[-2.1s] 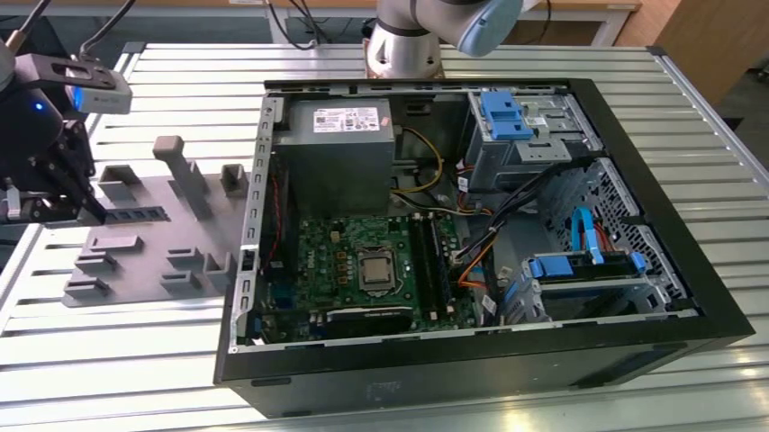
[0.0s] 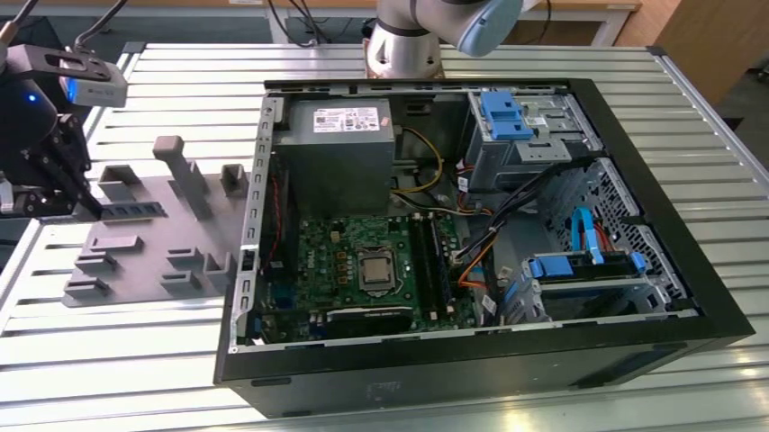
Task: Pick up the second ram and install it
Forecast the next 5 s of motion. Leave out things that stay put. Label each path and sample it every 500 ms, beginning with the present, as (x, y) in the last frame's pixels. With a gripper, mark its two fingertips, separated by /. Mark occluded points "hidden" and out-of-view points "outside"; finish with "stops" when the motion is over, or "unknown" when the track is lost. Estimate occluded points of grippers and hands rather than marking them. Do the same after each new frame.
blue RAM stick: (101, 214) (100, 212) (98, 210) (97, 208) (96, 207) (94, 205) (93, 204) (92, 202) (90, 200) stops
gripper: (98, 217)/(97, 220) (97, 216)/(96, 218) (96, 214)/(95, 217) (94, 213)/(93, 216) (93, 211)/(92, 214) (92, 209)/(91, 212) (91, 208)/(90, 211) (90, 207)/(88, 210) (88, 205)/(87, 208) stops

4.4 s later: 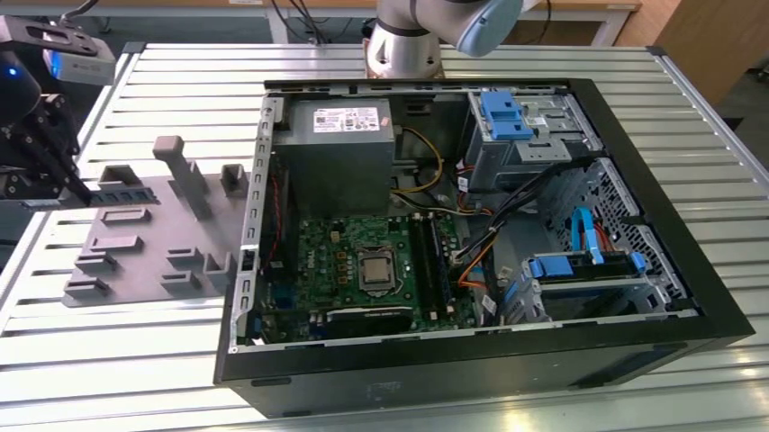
blue RAM stick: (89, 199) (87, 197) (85, 194) (83, 192) (81, 189) (79, 187) (77, 184) (74, 181) (72, 179) (70, 176) (68, 173)
gripper: (87, 204)/(86, 207) (86, 202)/(84, 205) (84, 200)/(82, 203) (81, 197)/(80, 200) (79, 194)/(78, 197) (77, 192)/(76, 195) (75, 189)/(74, 192) (73, 186)/(72, 189) (71, 184)/(70, 186) (69, 181)/(68, 184) (67, 178)/(66, 181)

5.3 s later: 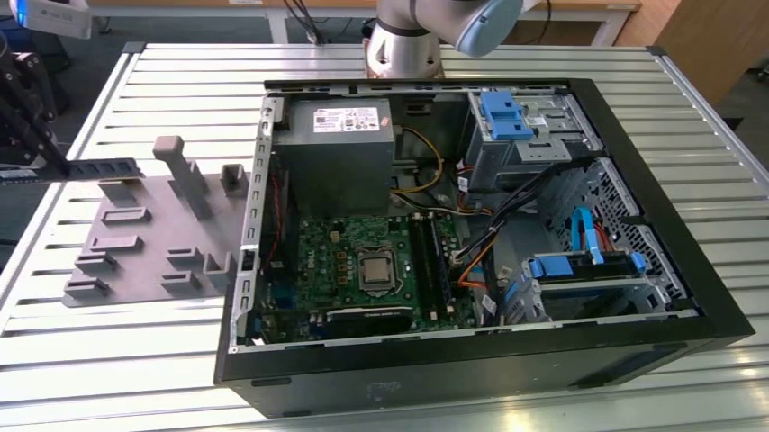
blue RAM stick: (67, 172) (65, 168) (63, 165) (61, 162) (59, 158) (56, 155) (54, 152) (52, 149) (50, 146) (47, 142) (45, 139)
gripper: (66, 177)/(65, 180) (64, 174)/(63, 177) (62, 171)/(61, 174) (60, 169)/(58, 172) (57, 165)/(56, 169) (55, 163)/(54, 166) (53, 160)/(52, 163) (51, 157)/(49, 160) (49, 154)/(47, 157) (47, 151)/(45, 154) (44, 147)/(43, 150)

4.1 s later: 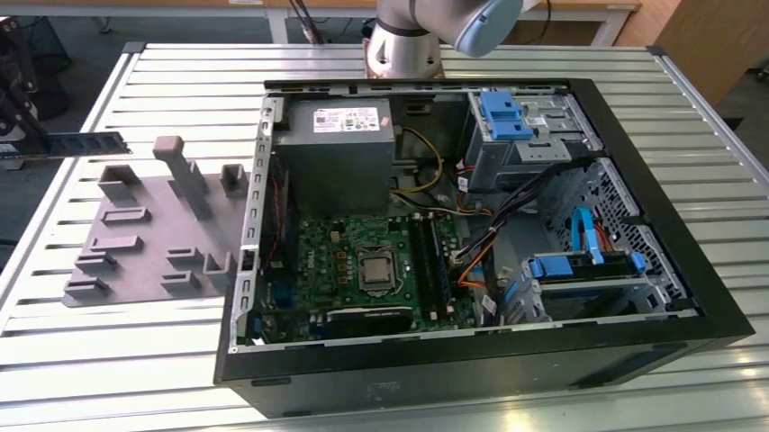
blue RAM stick: (49, 145) (47, 142) (44, 138) (42, 134) (40, 131) (40, 130) (42, 130) (44, 130) (47, 130) stops
gripper: (48, 153)/(47, 156) (46, 150)/(44, 153) (44, 147)/(42, 150) (41, 143)/(39, 146) (38, 139)/(36, 142) (38, 139)/(36, 142) (39, 139)/(38, 142) (42, 139)/(41, 142) (45, 139)/(44, 142) stops

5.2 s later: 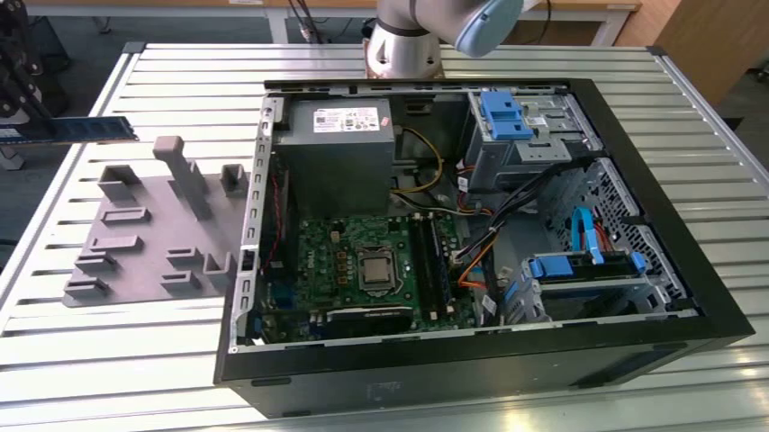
blue RAM stick: (54, 130) (57, 130) (59, 130) (61, 130) (63, 130) (66, 130) (68, 130) (70, 130) (72, 130) stops
gripper: (52, 139)/(51, 142) (55, 139)/(53, 142) (57, 139)/(56, 142) (60, 139)/(59, 142) (63, 139)/(61, 142) (66, 139)/(64, 142) (68, 139)/(67, 142) (71, 139)/(69, 142) (72, 139)/(71, 142) stops

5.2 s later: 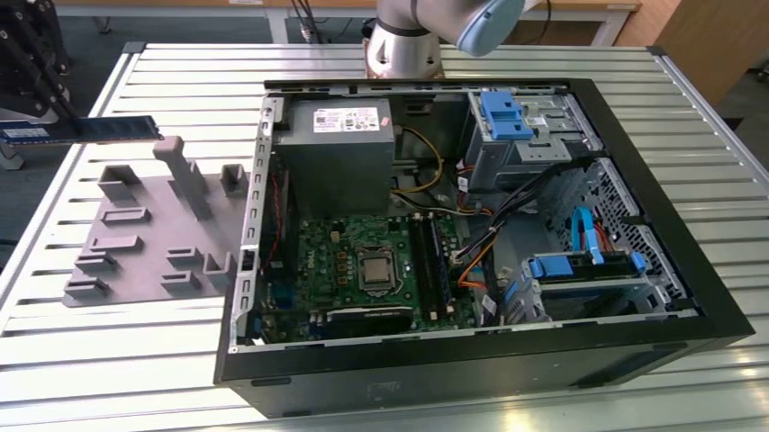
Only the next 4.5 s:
blue RAM stick: (77, 130) (79, 130) (82, 130) (84, 130) (87, 130) (90, 130) (93, 130) (96, 130) stops
gripper: (78, 139)/(77, 142) (81, 139)/(79, 141) (83, 138)/(82, 141) (86, 138)/(85, 141) (89, 138)/(88, 141) (92, 138)/(91, 141) (96, 138)/(95, 141) (99, 138)/(98, 141) (102, 138)/(101, 141) (106, 138)/(104, 141)

